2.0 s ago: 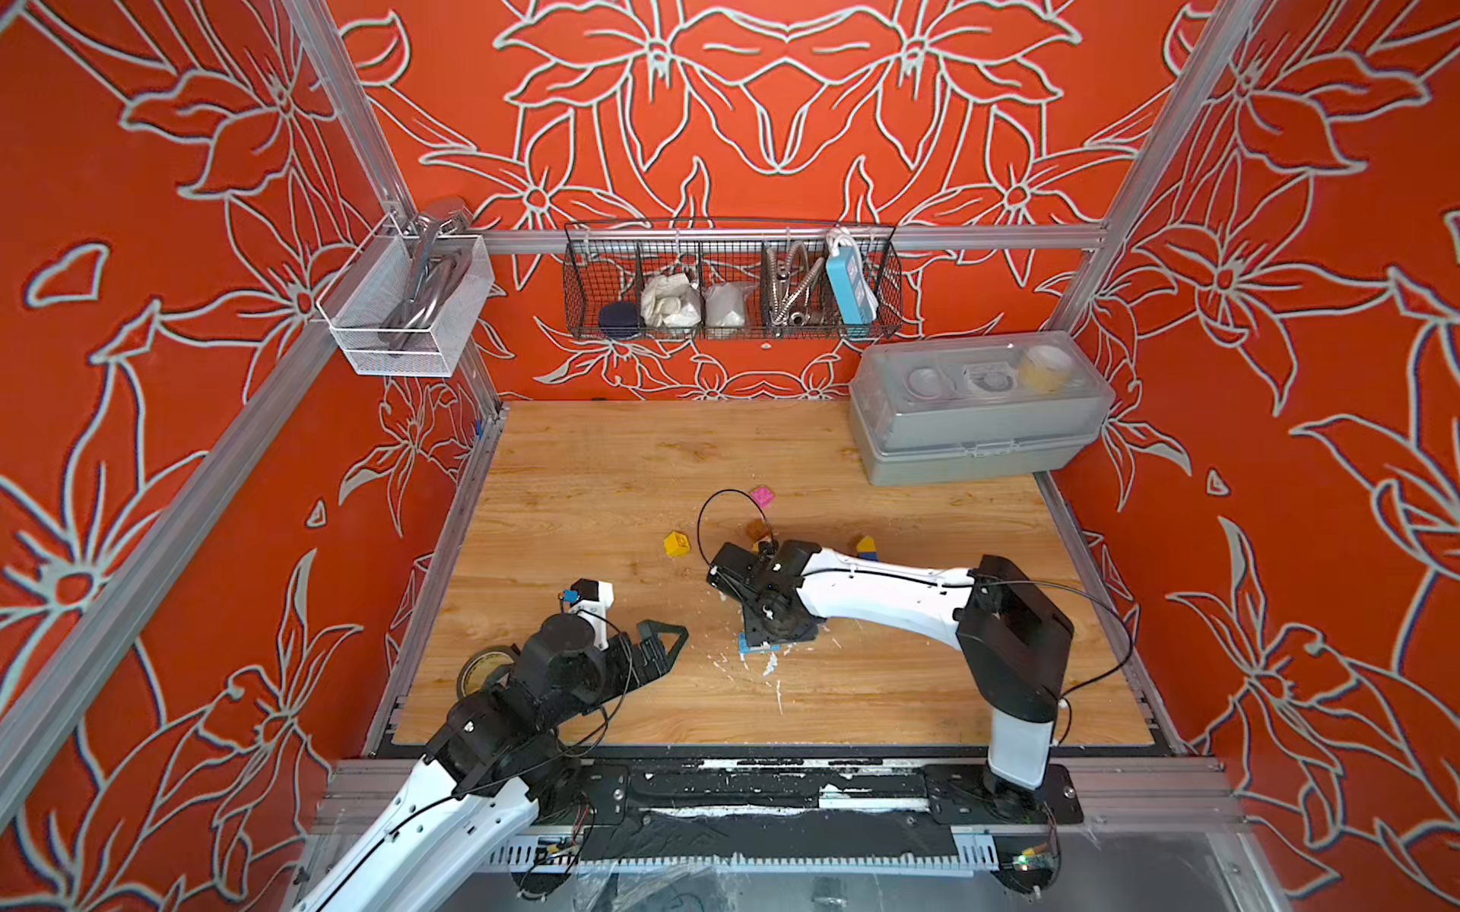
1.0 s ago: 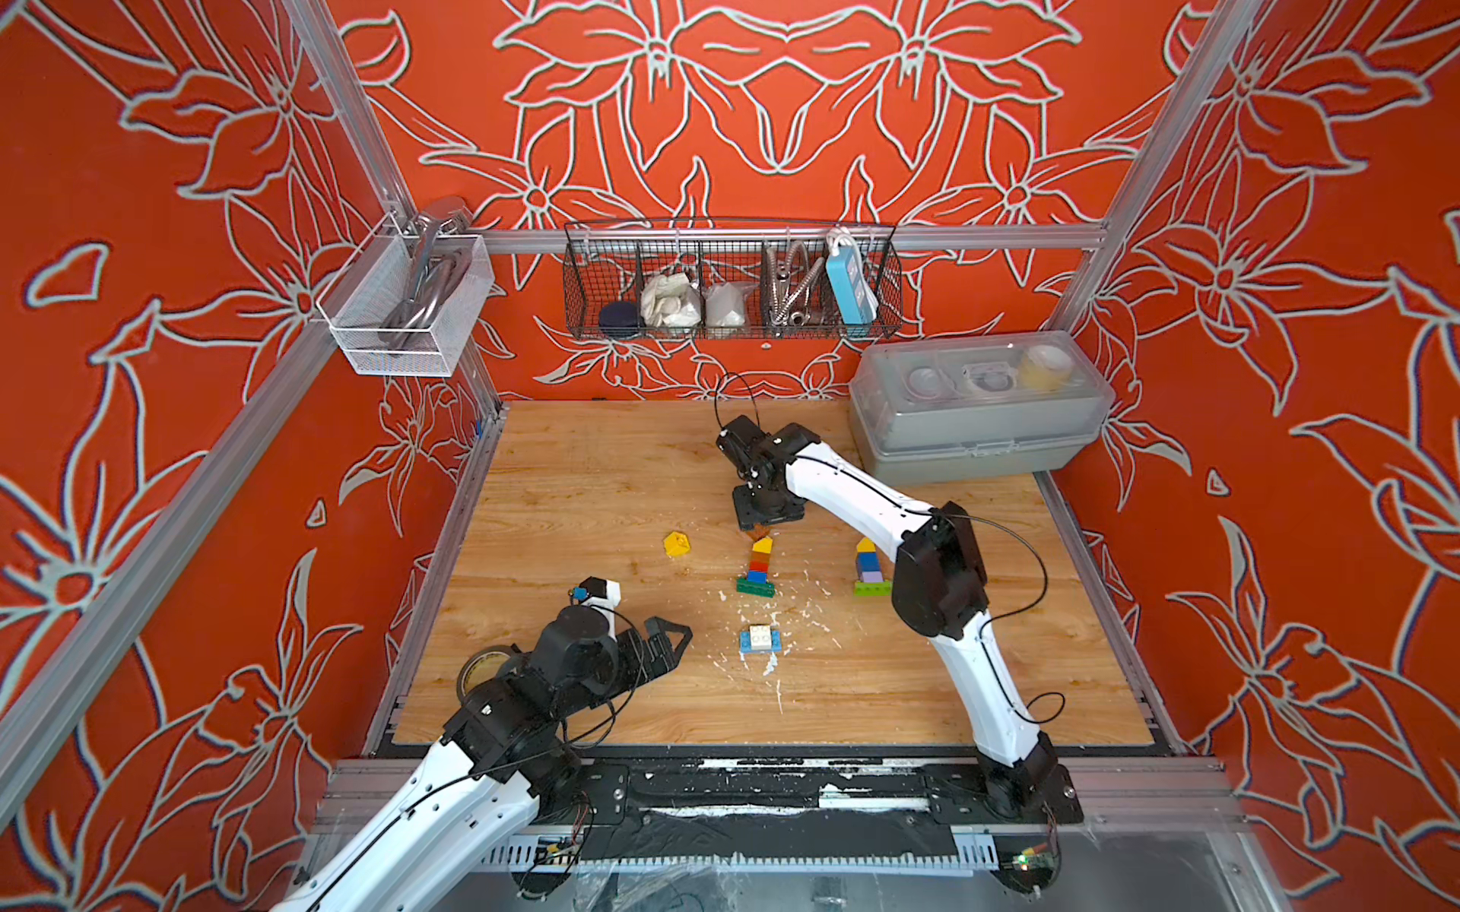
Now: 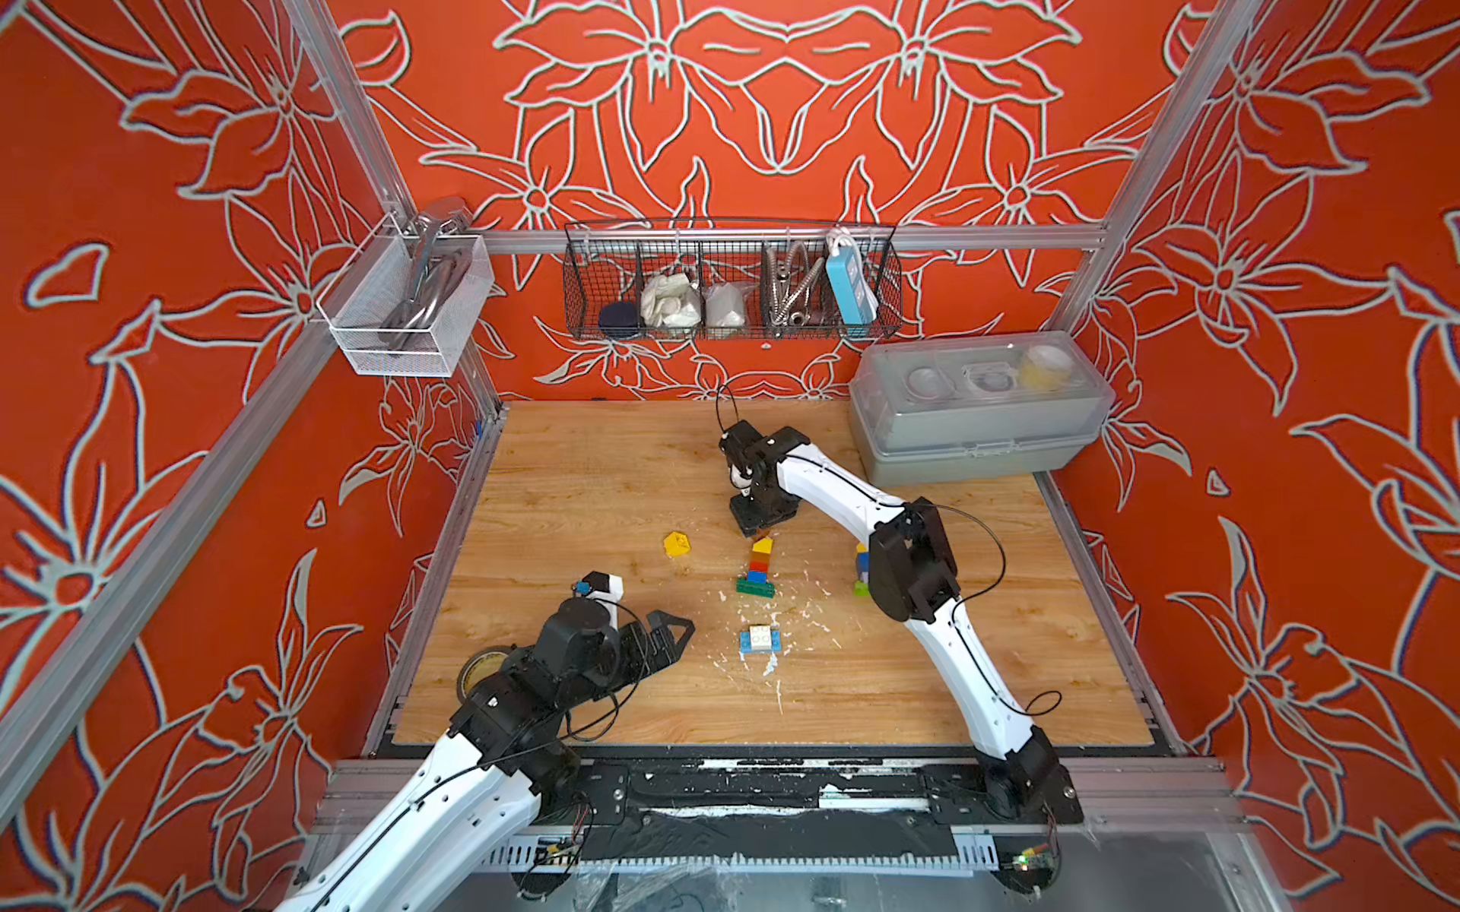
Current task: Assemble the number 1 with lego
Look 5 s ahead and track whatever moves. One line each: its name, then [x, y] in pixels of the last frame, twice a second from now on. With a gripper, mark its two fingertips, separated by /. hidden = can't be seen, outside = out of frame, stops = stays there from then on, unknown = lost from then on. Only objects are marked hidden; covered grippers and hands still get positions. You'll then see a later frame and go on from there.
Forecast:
brown lego brick: hidden [778, 524] hidden hidden hidden hidden hidden hidden hidden hidden [755, 625]
robot's right gripper: [745, 532]/[771, 521] [769, 522]/[786, 518] [804, 535]/[823, 536] [768, 617]/[789, 615] [752, 628]/[772, 626] [748, 627]/[768, 625] [741, 624]/[761, 619] [741, 629]/[760, 621] [742, 626]/[761, 618] [743, 634]/[776, 621] [740, 613]/[777, 601]

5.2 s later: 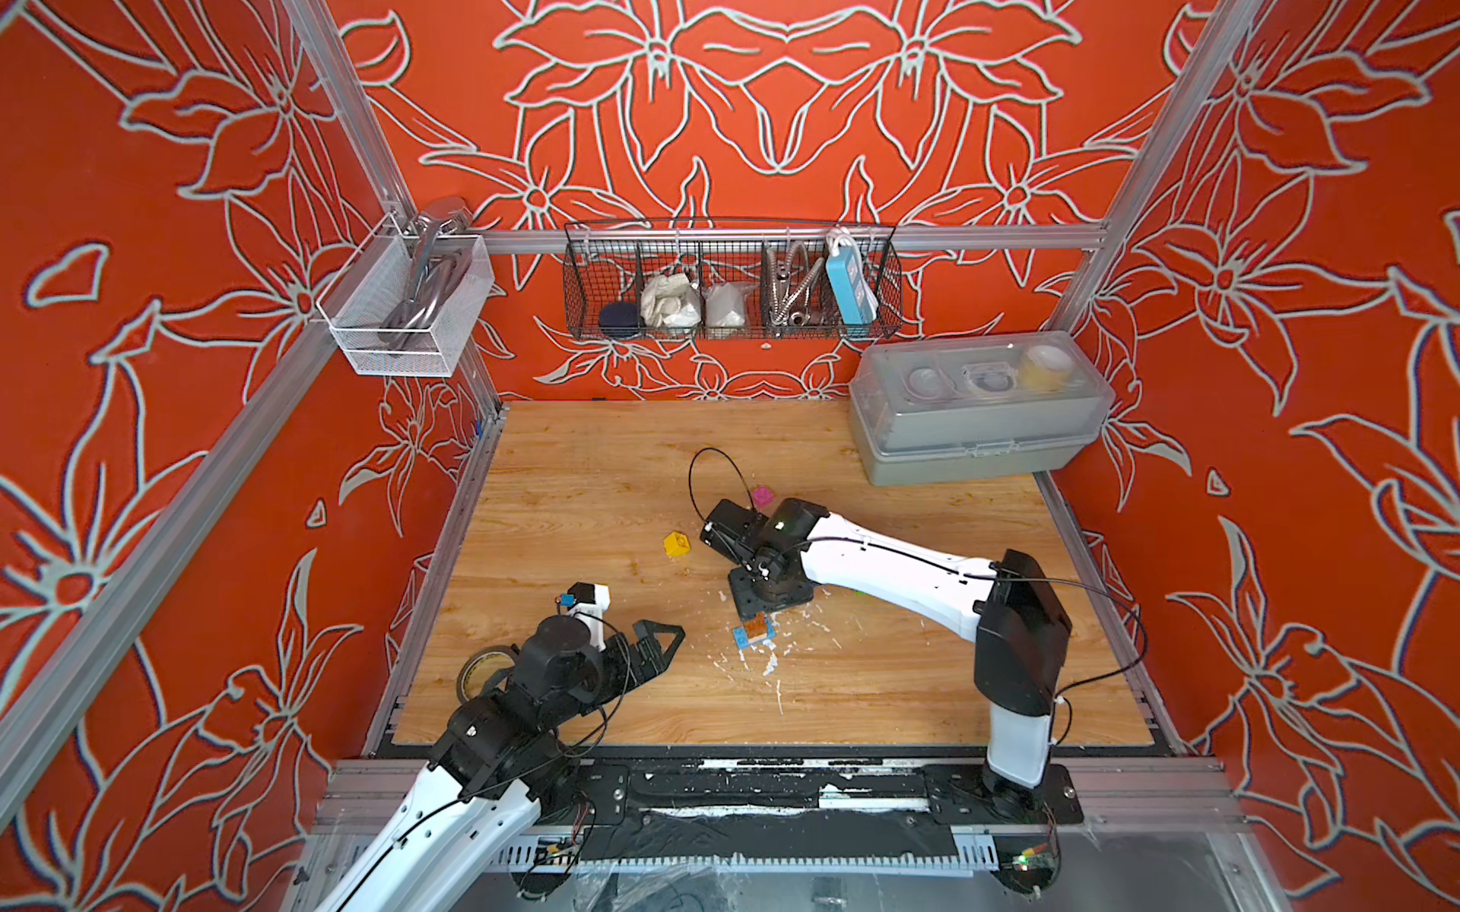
robot's left gripper: [643, 657]/[682, 633] [643, 657]/[682, 633] [643, 657]/[682, 633] [643, 657]/[682, 633] [641, 650]/[685, 625] [638, 630]/[680, 603] stops
robot's right gripper: [747, 607]/[784, 596] [752, 618]/[788, 607] [753, 621]/[787, 610] [754, 606]/[790, 596] [759, 514]/[795, 510] [755, 495]/[784, 485] [752, 495]/[778, 484] [754, 504]/[778, 492] [758, 495]/[772, 490] [785, 514]/[802, 512] [777, 586]/[797, 583]

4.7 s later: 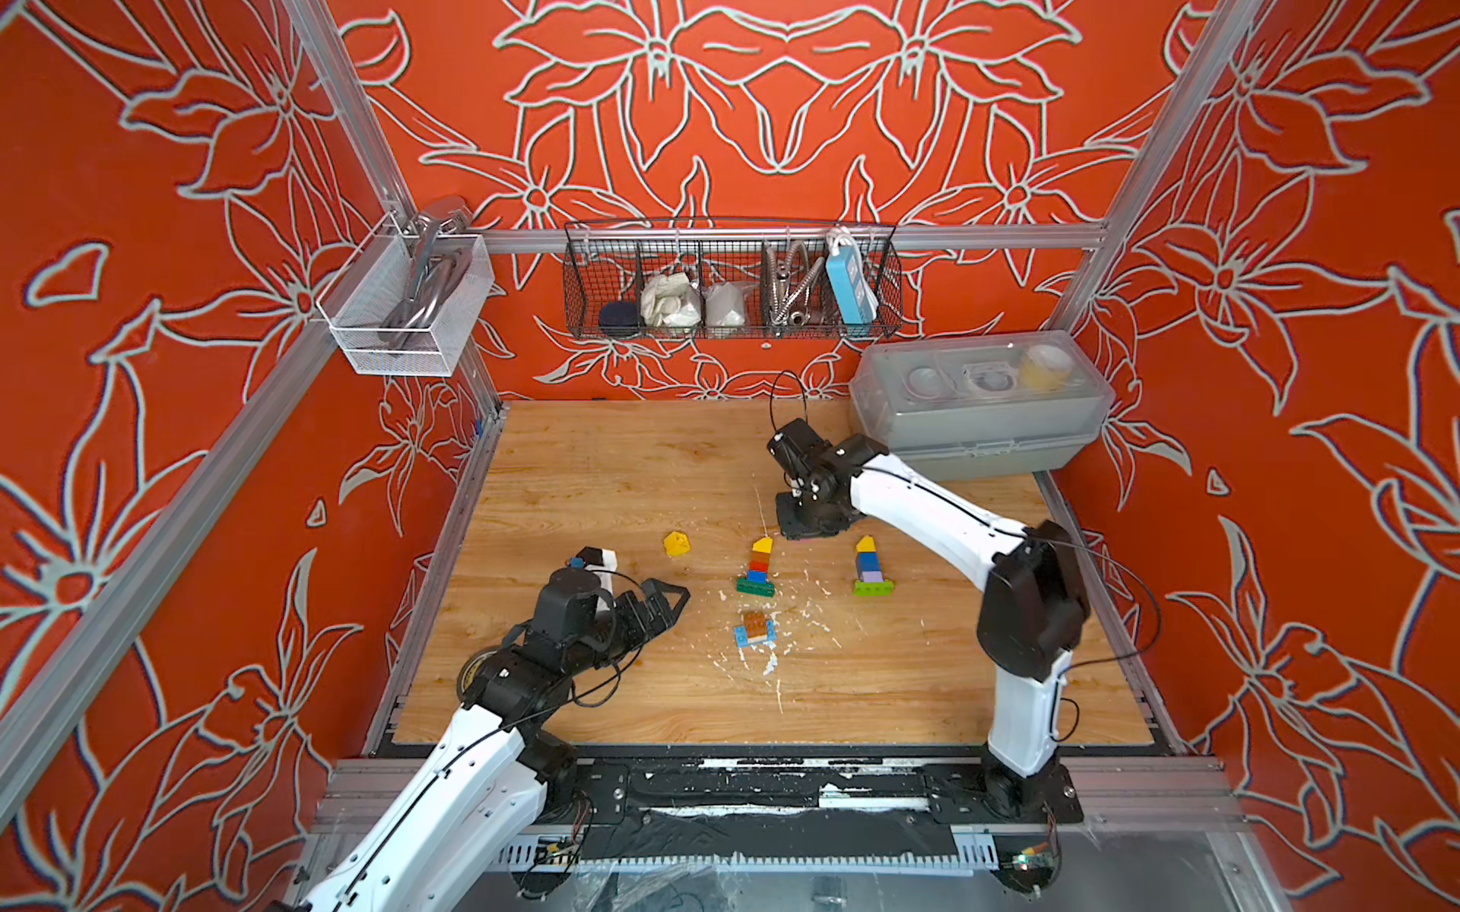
robot's left gripper: [648, 622]/[687, 594] [641, 635]/[679, 607] [640, 636]/[678, 608] [641, 637]/[680, 609] [642, 637]/[680, 609] [642, 637]/[680, 609] [642, 636]/[680, 609] [641, 637]/[679, 610] [641, 636]/[678, 609] [633, 644]/[673, 611] [646, 607]/[667, 555]
robot's right gripper: [788, 533]/[806, 531] [770, 604]/[790, 600] [751, 616]/[771, 611] [748, 621]/[767, 616] [745, 622]/[764, 617] [745, 622]/[765, 617] [744, 624]/[764, 620] [742, 623]/[762, 621] [744, 636]/[780, 631] [752, 609]/[791, 603] [820, 615]/[858, 603]

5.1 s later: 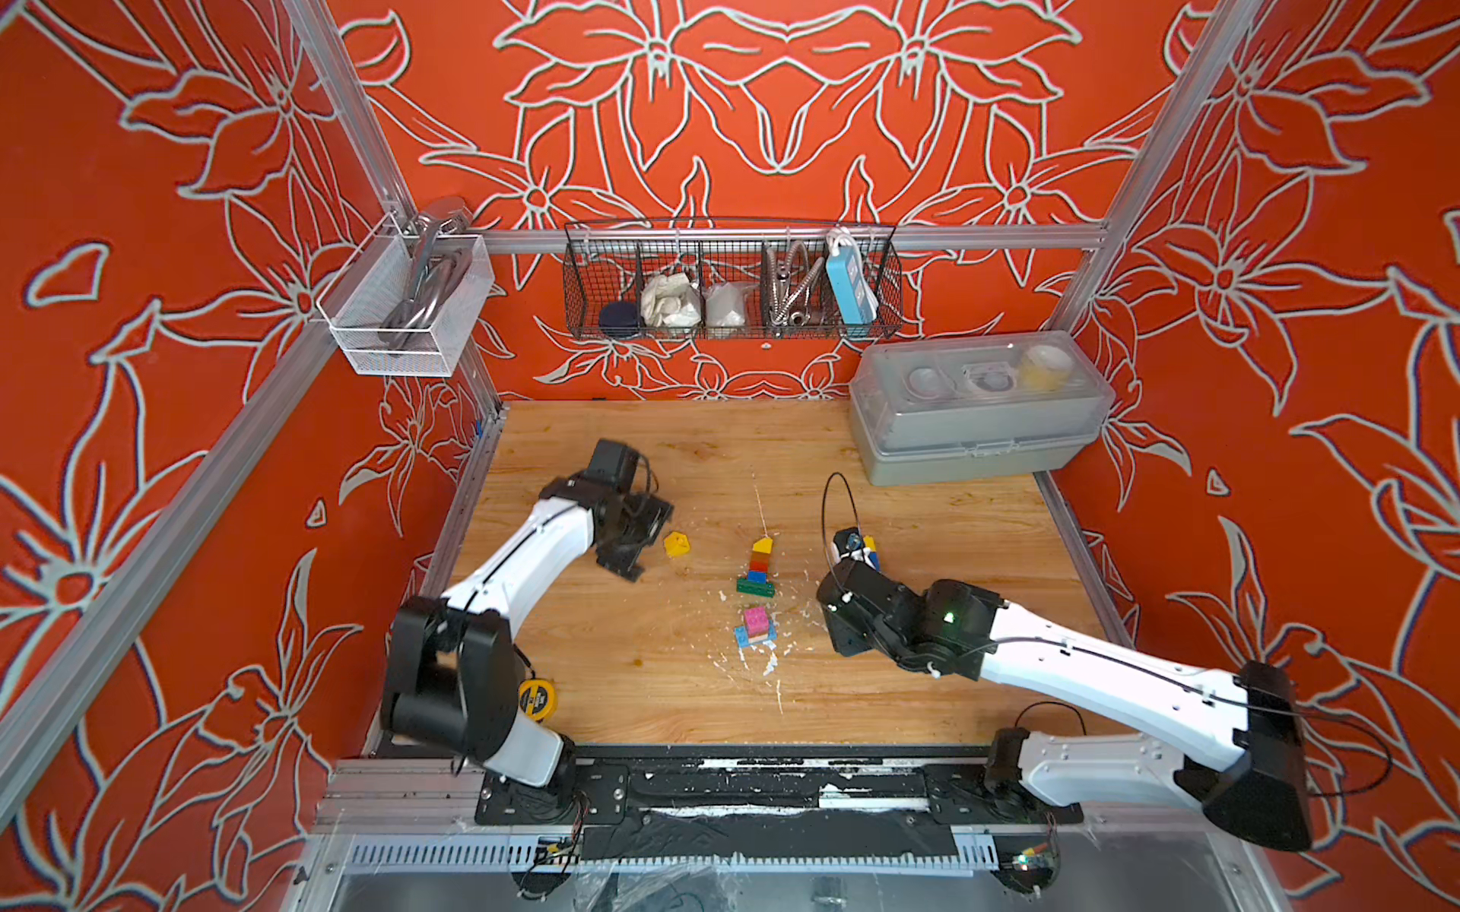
yellow lego brick: [675, 543] [675, 543] [665, 548] [654, 554] [641, 559] hidden hidden [636, 586] [636, 586] [636, 586] hidden
robot's left gripper: [644, 569]/[668, 522] [652, 552]/[692, 535] [657, 555]/[690, 544] [662, 551]/[684, 545] [627, 559]/[649, 560] [617, 575]/[635, 587] [631, 589]/[654, 602] [641, 572]/[684, 586] [583, 605]/[635, 567] [553, 600]/[583, 546] [562, 612]/[586, 558]
robot's right gripper: [828, 613]/[866, 600] [851, 609]/[888, 599] [856, 612]/[893, 603] [858, 614]/[895, 605] [863, 614]/[900, 607] [881, 622]/[918, 617] [880, 633]/[917, 627] [870, 633]/[906, 625] [751, 615]/[776, 592] [646, 611]/[666, 584] [627, 600]/[646, 570]

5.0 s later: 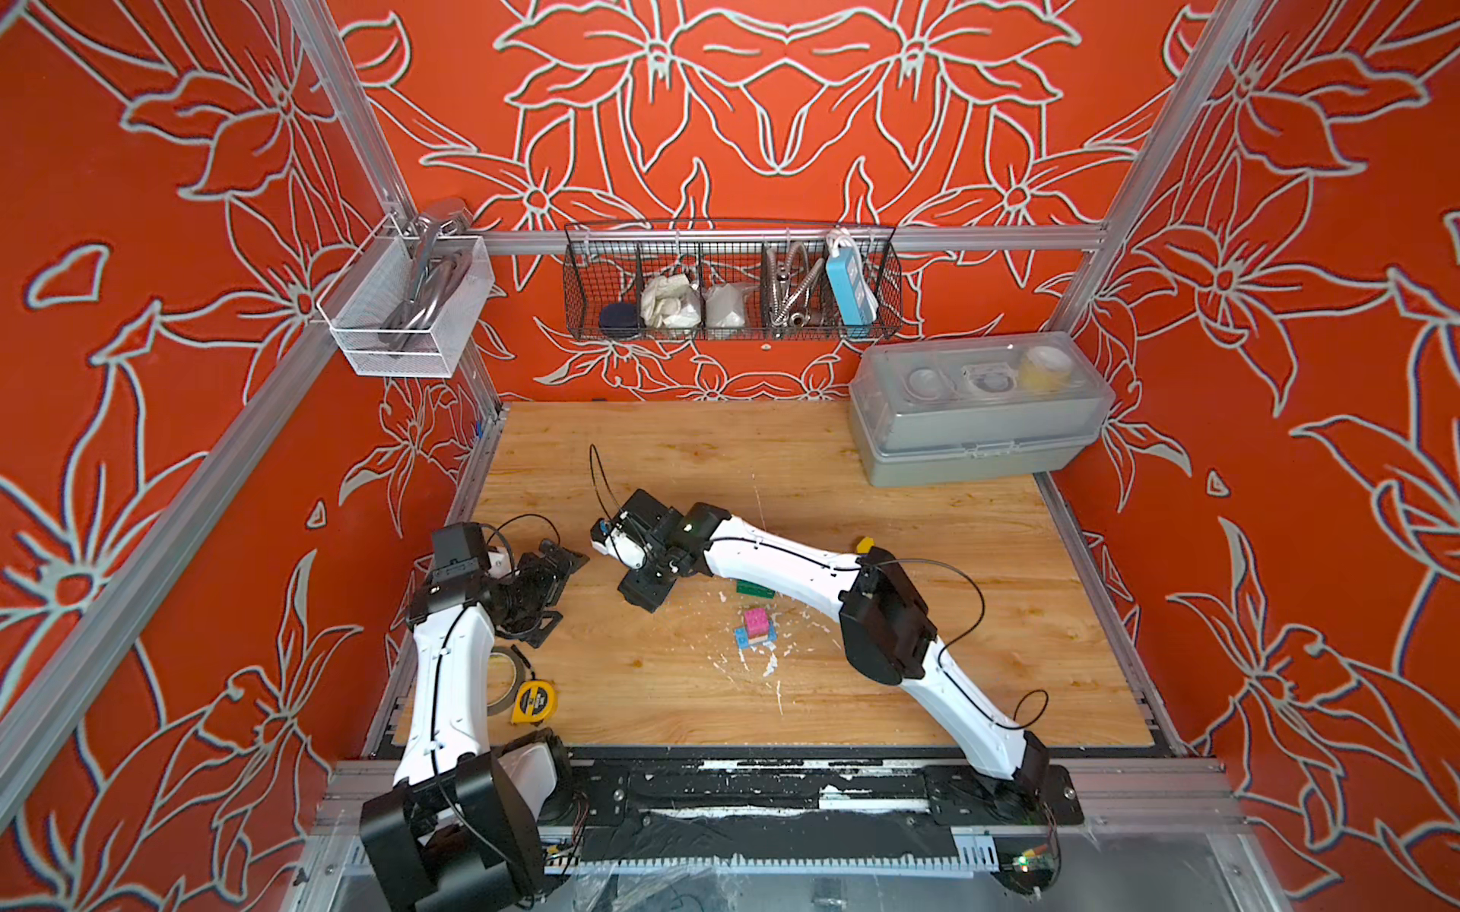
yellow lego brick: hidden hidden hidden hidden hidden hidden hidden [725, 562] [764, 555] [785, 584] [791, 598]
robot's left gripper: [562, 612]/[586, 558] [564, 609]/[587, 555] [564, 609]/[587, 555] [563, 609]/[586, 555] [563, 609]/[586, 555] [562, 608]/[586, 554] [580, 591]/[598, 540] [655, 547]/[661, 503] [739, 565]/[740, 524] [757, 607]/[760, 563] [762, 638]/[770, 593]
robot's right gripper: [627, 600]/[646, 570] [633, 603]/[652, 575] [630, 603]/[648, 576] [628, 597]/[643, 575] [633, 601]/[647, 581] [632, 601]/[644, 585] [654, 604]/[665, 592] [736, 579]/[744, 568] [763, 577]/[767, 565] [796, 616]/[797, 596] [792, 622]/[793, 600]

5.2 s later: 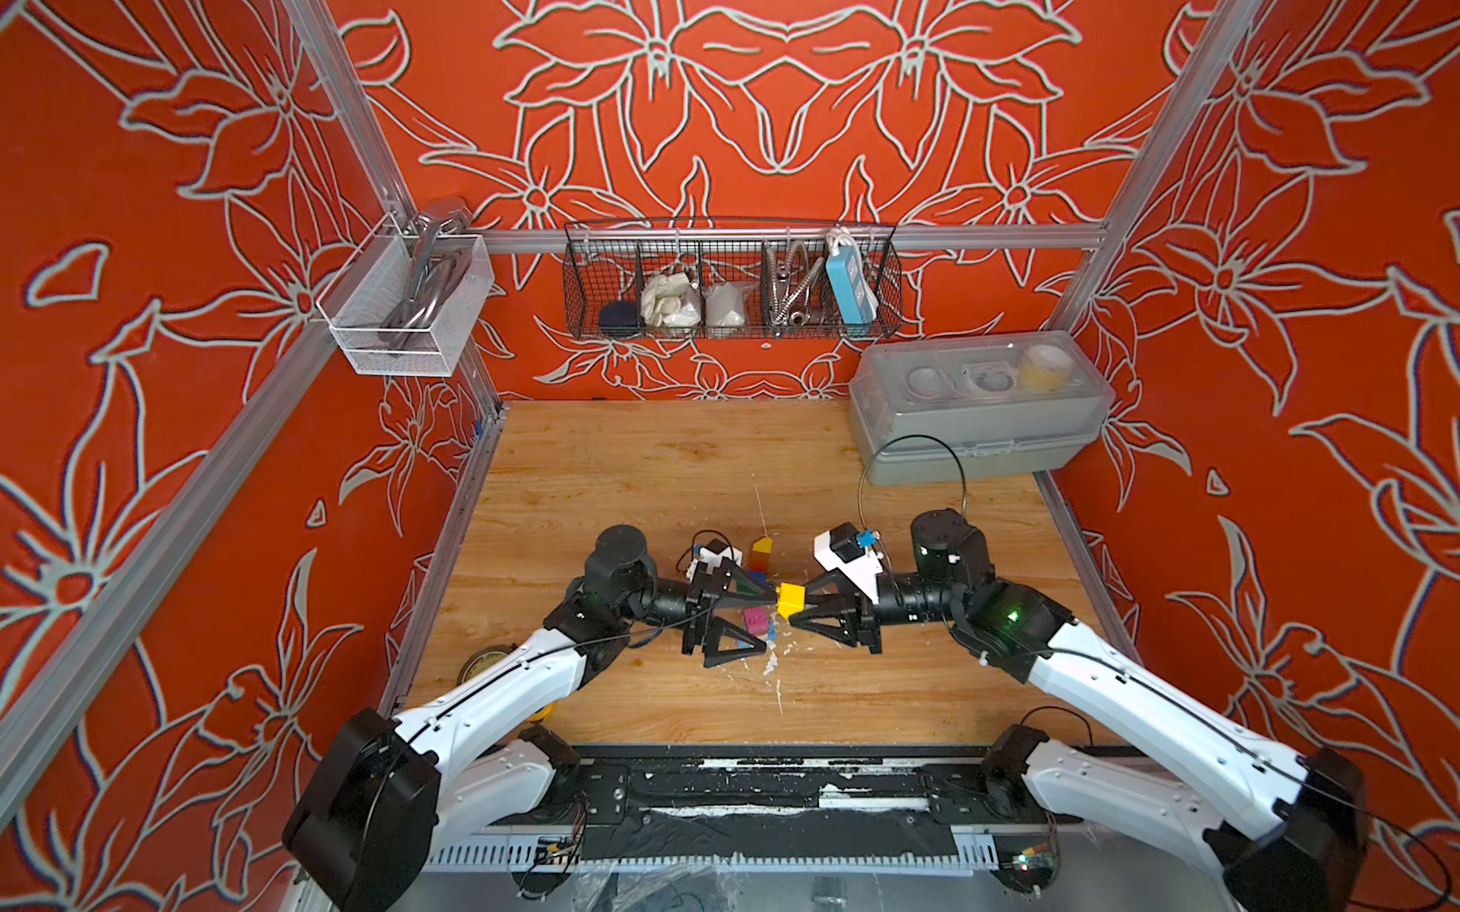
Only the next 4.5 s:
yellow lego brick: [789, 600] [784, 605] [779, 610] [780, 611] [781, 609] [776, 602] [748, 590] [738, 607] [745, 608] [752, 610]
robot's left gripper: [764, 651]/[775, 604] [777, 637]/[788, 592] [785, 634]/[794, 602] [785, 633]/[794, 605] [786, 628]/[793, 606] [786, 627]/[791, 611] [745, 591]/[754, 577] [732, 609]/[750, 602] [745, 611]/[764, 609] [742, 614]/[761, 611]
robot's right gripper: [790, 623]/[791, 601] [783, 632]/[783, 610] [779, 630]/[779, 608] [782, 629]/[782, 606] [782, 628]/[782, 606] [782, 627]/[782, 604] [809, 631]/[828, 577] [846, 605]/[897, 580] [856, 615]/[909, 603] [853, 623]/[906, 613]

